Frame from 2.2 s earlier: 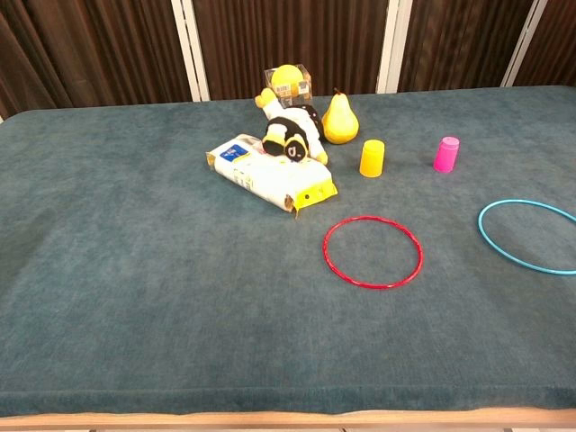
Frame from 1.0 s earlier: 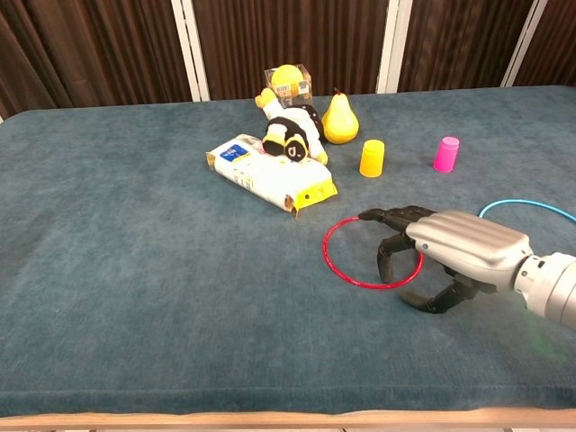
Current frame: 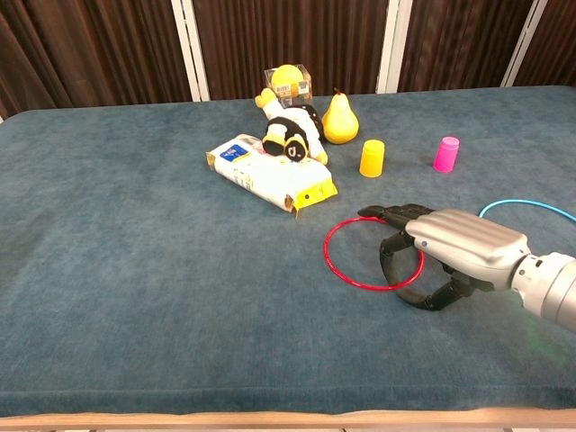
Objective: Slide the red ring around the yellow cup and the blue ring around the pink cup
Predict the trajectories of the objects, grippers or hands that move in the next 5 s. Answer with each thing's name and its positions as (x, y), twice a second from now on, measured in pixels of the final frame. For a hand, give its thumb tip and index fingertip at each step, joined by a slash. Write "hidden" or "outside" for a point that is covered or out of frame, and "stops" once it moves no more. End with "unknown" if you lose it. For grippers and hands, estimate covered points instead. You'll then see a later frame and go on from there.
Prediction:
red ring: (373, 254) (369, 257) (362, 256) (358, 244) (359, 198) (378, 144) (399, 135) (385, 165) (381, 174) stops
right robot hand: (394, 289)/(393, 284) (396, 292)/(395, 287) (393, 286)/(392, 282) (389, 267)/(388, 263) (390, 214)/(389, 208) (406, 158)/(404, 153) (417, 145)/(416, 140) (407, 181)/(413, 138) (454, 219)/(421, 127) (524, 276)/(465, 175) (558, 285)/(526, 223)

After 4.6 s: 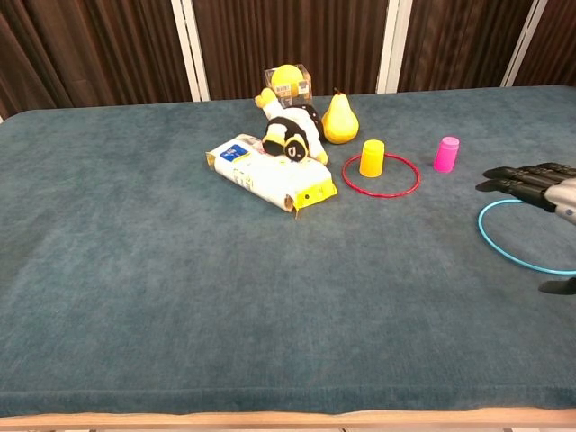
blue ring: (541, 237) (541, 237) (541, 237) (541, 237) (543, 238) (546, 238) (544, 230) (524, 189) (486, 138) (461, 144) (461, 168)
right robot hand: (539, 288)/(475, 187) (562, 284)/(538, 232) (574, 281)/(574, 262) (574, 280)/(574, 269) (574, 281)/(574, 273) (574, 282)/(574, 274) (574, 275)/(572, 268) (556, 232)/(553, 225) (510, 175)/(508, 169) (486, 171)/(482, 146) (496, 188)/(486, 124)

